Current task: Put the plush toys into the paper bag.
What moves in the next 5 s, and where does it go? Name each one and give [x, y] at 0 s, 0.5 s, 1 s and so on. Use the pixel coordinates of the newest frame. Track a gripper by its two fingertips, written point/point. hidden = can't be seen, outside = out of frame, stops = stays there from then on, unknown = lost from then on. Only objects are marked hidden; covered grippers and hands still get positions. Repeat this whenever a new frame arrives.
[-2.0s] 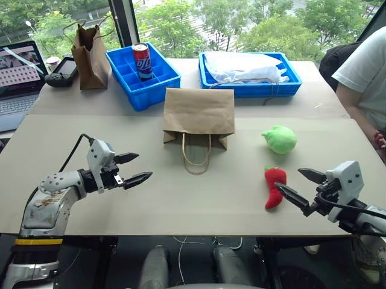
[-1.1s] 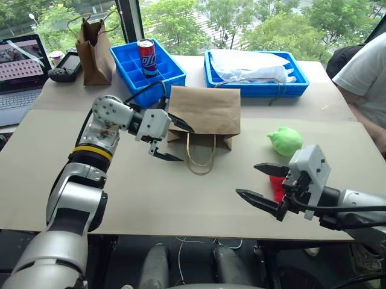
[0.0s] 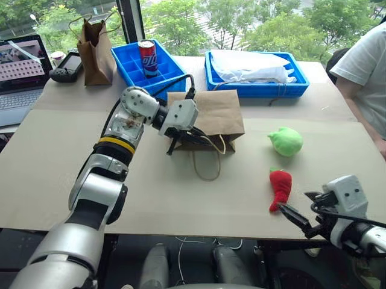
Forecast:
brown paper bag: [205, 121] [206, 130] [203, 131] [203, 133] [198, 131] [201, 131] [203, 134] stops
red chili plush toy: [279, 187] [279, 187] [279, 187] [279, 187] [279, 187] [280, 186] [282, 185] [291, 178] [236, 155] [207, 144] [204, 138]
left gripper: [209, 138]/[211, 144] [230, 131]/[230, 135] [227, 132]/[227, 136] [227, 121]/[227, 125] [217, 87]/[217, 91] [222, 87]/[222, 91] [229, 93]/[229, 97] [236, 102]/[236, 105] [239, 98]/[239, 101] [237, 97]/[237, 100] [228, 94]/[228, 97]
right gripper: [304, 193]/[277, 204] [307, 196]/[280, 197] [232, 161]/[224, 164] [208, 154]/[204, 156] [209, 157]/[206, 158] [221, 160]/[217, 163] [260, 177]/[252, 181] [298, 185]/[292, 188] [247, 163]/[242, 167] [235, 145]/[227, 151] [273, 133]/[257, 145]

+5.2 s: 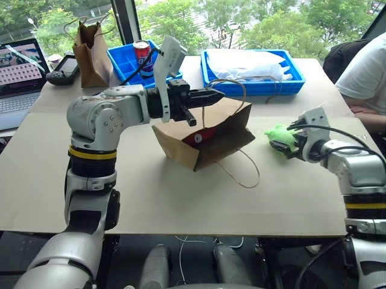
brown paper bag: [204, 133] [205, 135] [205, 134] [206, 134] [207, 135] [205, 134] [207, 132] [206, 137] [209, 141] [213, 145] [214, 146]
green round plush toy: [283, 140] [290, 130] [262, 131] [211, 140] [202, 142] [198, 141] [194, 130] hidden hidden [194, 152] [194, 152]
left gripper: [224, 93]/[224, 96] [227, 94]/[227, 97] [228, 93]/[228, 96] [227, 90]/[227, 93] [225, 90]/[225, 93] [223, 91]/[223, 94] [202, 79]/[202, 82] [200, 81]/[201, 84] [186, 83]/[192, 92] [168, 85]/[179, 101] [142, 112]/[151, 132]
right gripper: [288, 128]/[270, 142] [290, 126]/[282, 134] [263, 129]/[257, 135] [216, 137]/[207, 144] [240, 151]/[230, 161] [246, 168]/[242, 169] [222, 105]/[218, 106] [223, 78]/[219, 79] [239, 96]/[232, 101] [256, 123]/[246, 131] [268, 158]/[254, 172]

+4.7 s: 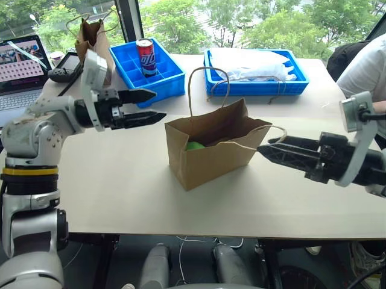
brown paper bag: [214, 146] [214, 146] [214, 146] [210, 141] [210, 134] [214, 132] [214, 132] [207, 136] [201, 137] [200, 134] [209, 137]
green round plush toy: [194, 152] [194, 152] [194, 152] hidden hidden [195, 141] [194, 141] hidden hidden hidden hidden
left gripper: [157, 94]/[166, 114] [133, 125]/[141, 144] [130, 129]/[139, 150] [163, 126]/[170, 150] [170, 132]/[176, 155] [153, 115]/[162, 134] [169, 114]/[176, 132] [179, 122]/[186, 143] [192, 132]/[196, 154] [194, 137]/[197, 140] [186, 125]/[187, 128]
right gripper: [268, 141]/[256, 148] [268, 170]/[253, 187] [244, 175]/[239, 180] [204, 147]/[201, 149] [205, 146]/[202, 148] [208, 150]/[205, 152] [212, 145]/[209, 147] [208, 140]/[205, 142] [202, 138]/[199, 140] [201, 137]/[198, 140] [227, 160]/[224, 163]

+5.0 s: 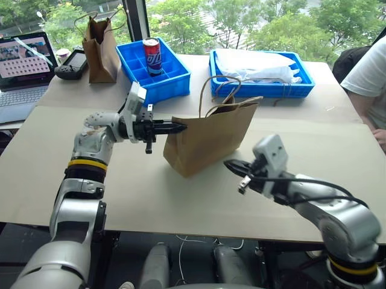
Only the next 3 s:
brown paper bag: [209, 137] [219, 163] [221, 161] [227, 162] [225, 169] [220, 168] [218, 167]
left gripper: [186, 125]/[187, 128] [187, 149]/[189, 153] [185, 144]/[186, 148] [187, 142]/[190, 146] [168, 143]/[172, 151] [132, 140]/[140, 154] [118, 147]/[130, 161]
right gripper: [227, 160]/[224, 163] [280, 184]/[276, 187] [285, 189]/[281, 191] [301, 198]/[297, 200] [307, 191]/[303, 193] [305, 180]/[302, 182] [302, 174]/[299, 176]

